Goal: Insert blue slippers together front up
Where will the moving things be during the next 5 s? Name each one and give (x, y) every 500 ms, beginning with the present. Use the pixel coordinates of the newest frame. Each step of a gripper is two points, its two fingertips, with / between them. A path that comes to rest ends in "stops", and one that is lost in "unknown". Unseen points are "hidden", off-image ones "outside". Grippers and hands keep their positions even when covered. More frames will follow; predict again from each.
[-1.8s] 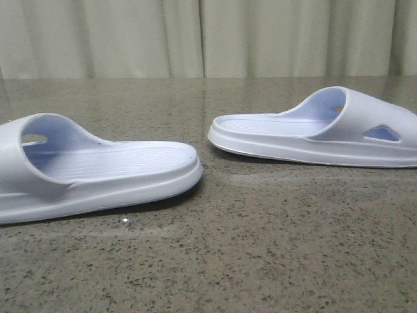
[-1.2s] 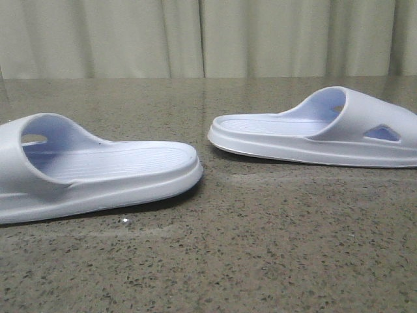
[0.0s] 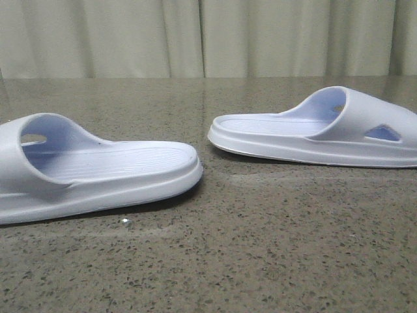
light blue slipper: (81, 171) (81, 171) (81, 171) (81, 171) (81, 171) (81, 171) (81, 171) (81, 171) (81, 171) (84, 171) (90, 171)

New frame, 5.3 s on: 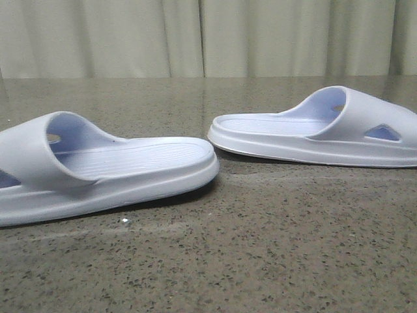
light blue slipper: (94, 170) (90, 126) (100, 63) (114, 24) stops
right gripper: outside outside outside outside outside (414, 101)/(416, 32) (411, 106)/(416, 35) (409, 110)/(415, 39) (407, 113)/(412, 42) (409, 115)/(408, 43) (410, 117)/(405, 43)

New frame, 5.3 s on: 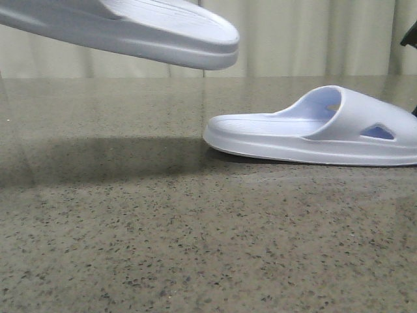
light blue slipper: (112, 25) (112, 25) (113, 24) (123, 16) (187, 4) hidden (270, 3) hidden hidden (247, 4) (236, 9)
light blue slipper: (320, 131) (329, 105) (337, 78) hidden hidden hidden hidden hidden hidden hidden hidden

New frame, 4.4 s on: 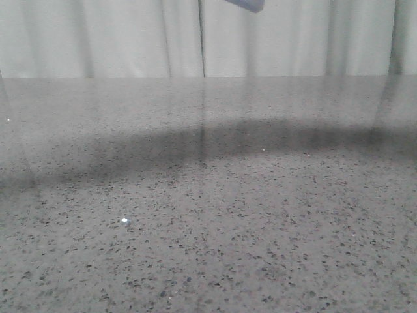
light blue slipper: (250, 3) (238, 8) (229, 12) hidden (118, 7) (136, 41) (147, 76) (168, 114) (169, 126) (168, 135) (168, 140)
light blue slipper: hidden hidden hidden hidden hidden hidden (262, 74) (272, 98) (269, 103) (263, 107) (257, 107)
left gripper: outside outside outside outside outside outside (68, 23)/(51, 40) (87, 74)/(69, 90) (85, 99)/(67, 114) (87, 97)/(61, 128) (58, 89)/(24, 111)

